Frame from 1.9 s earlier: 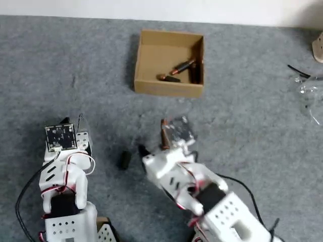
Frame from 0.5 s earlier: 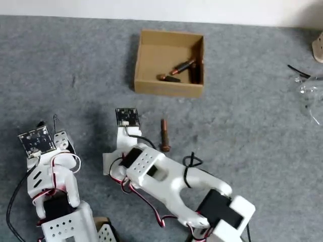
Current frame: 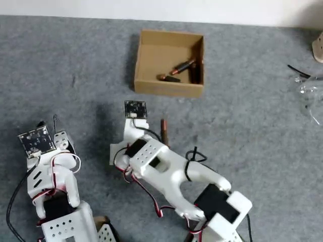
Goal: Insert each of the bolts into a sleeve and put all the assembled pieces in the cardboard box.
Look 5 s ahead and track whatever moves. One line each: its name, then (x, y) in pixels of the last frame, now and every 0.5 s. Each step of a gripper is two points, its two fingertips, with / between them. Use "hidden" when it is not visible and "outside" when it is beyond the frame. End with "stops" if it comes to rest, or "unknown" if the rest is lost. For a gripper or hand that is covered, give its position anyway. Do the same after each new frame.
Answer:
black sleeve: hidden hidden hidden (134, 132) (133, 124) (135, 127) (141, 137) (144, 139) hidden (144, 139) (144, 139)
copper bolt: (165, 135) (165, 135) (165, 135) hidden (195, 108) stops
left gripper: (42, 122)/(55, 116) (42, 122)/(55, 116) (43, 121)/(55, 116) (44, 120)/(57, 115) (44, 120)/(57, 115) (44, 120)/(57, 115) (44, 120)/(57, 115) (44, 120)/(57, 115) (44, 120)/(57, 115) (39, 122)/(51, 117) (34, 124)/(47, 118)
right gripper: (123, 156)/(135, 155) (124, 156)/(136, 155) (123, 144)/(136, 144) (128, 129)/(141, 128) (128, 120)/(140, 119) (128, 118)/(143, 118) (127, 124)/(148, 122) (127, 135)/(148, 131) (131, 141)/(150, 137) (122, 165)/(137, 159) (116, 189)/(126, 180)

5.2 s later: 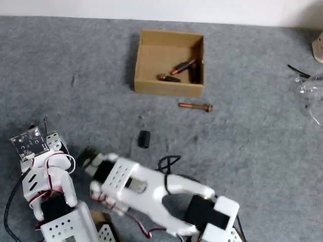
left gripper: (33, 125)/(45, 119) (13, 130)/(23, 126) (0, 139)/(2, 136) (0, 143)/(1, 140) (0, 148)/(1, 144) (0, 152)/(0, 147) (0, 152)/(0, 147) (0, 144)/(1, 141) (7, 139)/(12, 136) (16, 135)/(25, 131) (19, 135)/(28, 130)
right gripper: (114, 198)/(123, 189) (123, 187)/(133, 177) (123, 185)/(132, 175) (110, 186)/(119, 176) (98, 187)/(106, 177) (85, 188)/(93, 177) (78, 181)/(87, 171) (102, 143)/(120, 136) (121, 138)/(141, 133) (136, 143)/(157, 138) (140, 144)/(155, 140)

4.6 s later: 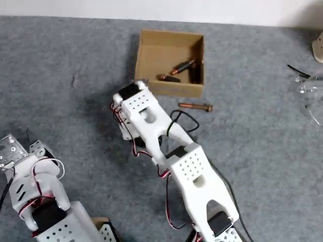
black sleeve: (144, 139) (144, 139) hidden hidden (191, 100) (209, 111) (222, 129) (218, 143) (215, 148) (220, 147) (220, 146)
left gripper: (18, 135)/(27, 130) (19, 135)/(28, 130) (24, 134)/(34, 131) (31, 133)/(43, 130) (35, 133)/(47, 130) (44, 130)/(55, 127) (53, 128)/(63, 124) (65, 127)/(77, 124) (72, 131)/(85, 129) (101, 123)/(114, 129) (146, 109)/(158, 112)
right gripper: (139, 144)/(160, 140) (140, 143)/(154, 140) (141, 125)/(153, 123) (147, 104)/(161, 102) (169, 108)/(184, 106) (197, 122)/(214, 121) (212, 130)/(231, 136) (209, 143)/(228, 149) (207, 148)/(225, 154) (211, 147)/(229, 153) (211, 145)/(230, 152)

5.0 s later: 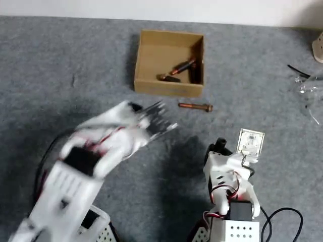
black sleeve: (220, 146) (226, 146) (232, 147) (236, 148) stops
left gripper: (146, 109)/(158, 112) (163, 104)/(172, 111) (179, 99)/(186, 110) (190, 97)/(195, 110) (192, 100)/(197, 112) (193, 101)/(198, 114) (193, 102)/(197, 114) (193, 104)/(196, 114) (192, 102)/(197, 115) (193, 102)/(198, 114) (194, 103)/(197, 112)
right gripper: (211, 145)/(230, 152) (217, 145)/(235, 153) (223, 146)/(241, 154) (227, 146)/(244, 155) stops

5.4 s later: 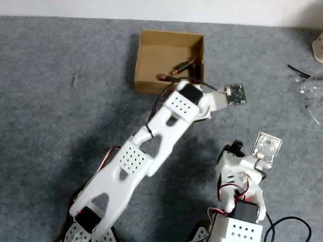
copper bolt: hidden hidden (195, 111) (195, 111) (195, 111) (195, 111) hidden hidden (196, 103) stops
left gripper: (194, 104)/(196, 110) (191, 102)/(193, 109) (189, 101)/(191, 112) (188, 102)/(191, 116) (189, 103)/(192, 116) (191, 105)/(193, 116) (193, 111)/(194, 118) (193, 101)/(196, 108) (191, 99)/(194, 105) (163, 75)/(166, 81) (128, 46)/(132, 51)

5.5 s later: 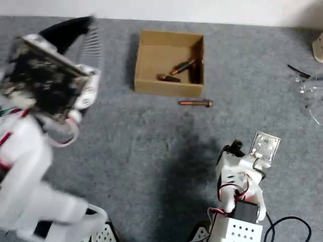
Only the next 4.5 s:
black sleeve: (236, 148) (227, 147) (219, 146) (210, 145) (208, 148) (205, 151) stops
left gripper: (93, 17)/(97, 22) (87, 55)/(94, 57) (81, 92)/(91, 93) (75, 130)/(88, 129) (75, 131)/(87, 131) stops
right gripper: (227, 146)/(244, 155) (219, 146)/(236, 153) (211, 146)/(227, 151) (203, 146)/(219, 149) (203, 150)/(225, 151) (203, 155)/(231, 153) (204, 145)/(234, 139) (206, 126)/(236, 113) (201, 115)/(228, 102) (193, 110)/(213, 98)

